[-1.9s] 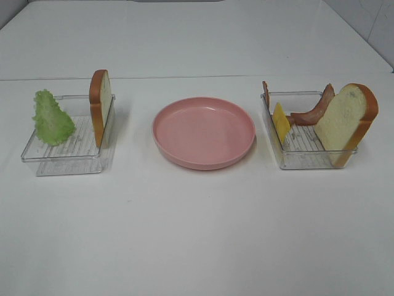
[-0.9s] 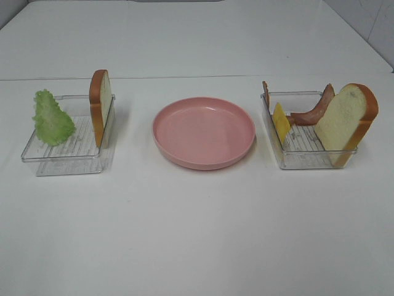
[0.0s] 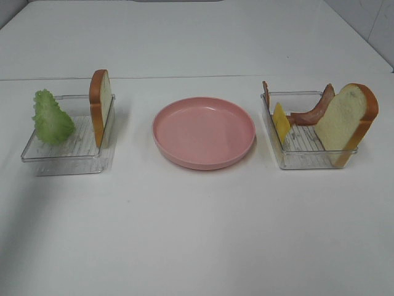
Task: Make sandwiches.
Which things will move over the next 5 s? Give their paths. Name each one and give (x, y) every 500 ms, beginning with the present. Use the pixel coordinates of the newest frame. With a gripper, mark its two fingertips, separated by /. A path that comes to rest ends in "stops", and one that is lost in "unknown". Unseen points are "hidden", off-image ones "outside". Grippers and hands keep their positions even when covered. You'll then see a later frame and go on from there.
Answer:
bread slice: (100, 107) (100, 107) (100, 107) (100, 107) (97, 109) (95, 110) (96, 98) (96, 66) (165, 85) (212, 104) (219, 112)
left gripper: outside outside outside (69, 94)/(122, 100) (77, 97)/(107, 103) (81, 98)/(98, 105) (78, 85)/(98, 93) (73, 52)/(96, 61) (143, 76)/(163, 80) (191, 99)/(210, 99) (199, 107)/(218, 107)

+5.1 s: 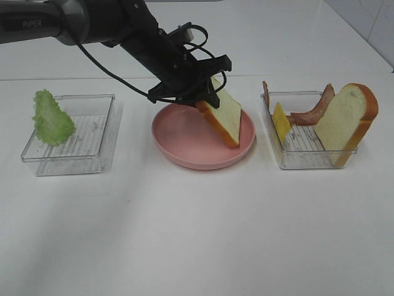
bread slice: (219, 112) (212, 120) (208, 125) (200, 127) (196, 131) stops
left gripper: (199, 107)/(217, 108) (191, 115)/(211, 114) (183, 121)/(207, 117) (156, 113)/(199, 111) (110, 78)/(156, 85) (38, 42)/(86, 48) (1, 73)/(44, 77) (5, 102)/(51, 107) (11, 113)/(52, 117) (24, 112)/(41, 114) (28, 110)/(36, 112)

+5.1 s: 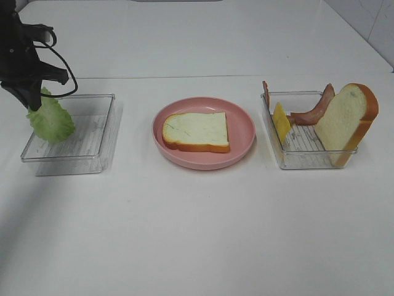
green lettuce leaf: (50, 117) (55, 73) (123, 77) (195, 84) (211, 92) (213, 100) (214, 108) (223, 108) (231, 108) (229, 110) (226, 116)
left gripper: (28, 109)/(36, 111) (36, 66)/(43, 68) (107, 73)/(113, 74) (181, 83)/(187, 83) (198, 92)/(204, 92) (201, 102)/(207, 101) (204, 111)/(209, 110) (214, 112)/(220, 110) (223, 112)/(229, 109) (221, 113)/(227, 111) (216, 120)/(222, 118)

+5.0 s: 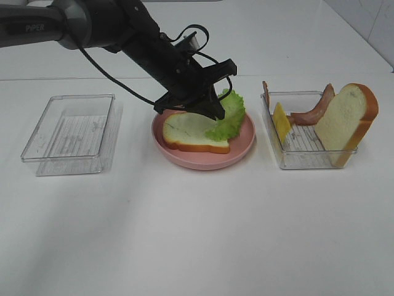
green lettuce leaf: (226, 116) (220, 117) (214, 119) (209, 120) stops
left gripper: (216, 120)/(222, 118) (199, 113)/(218, 110) (182, 106)/(213, 103) (159, 94)/(202, 91) (113, 60)/(163, 63) (47, 24)/(92, 30) (0, 19)/(26, 24) (0, 42)/(11, 46) outside outside outside

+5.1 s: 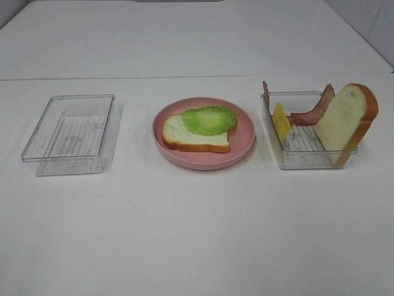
right gripper: outside outside outside outside outside outside outside (242, 79)/(283, 84) (244, 88)/(280, 92) (248, 94)/(277, 98) (252, 96)/(275, 98)

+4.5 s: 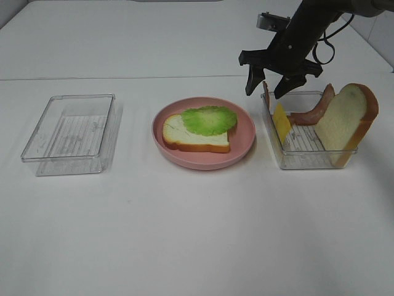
bacon strip: (271, 106) (271, 106) (271, 106) (271, 106) (272, 104) (274, 65) (196, 49) (148, 66) (151, 98) (164, 108) (176, 116)
right gripper: (248, 95)/(276, 99) (252, 96)/(275, 98) (256, 96)/(273, 98) (262, 97)/(267, 97) (266, 95)/(269, 95) (273, 49)/(277, 50) (200, 30)/(204, 31) (150, 47)/(154, 49) (151, 80)/(155, 82) (165, 90)/(169, 92) (180, 97)/(184, 98)

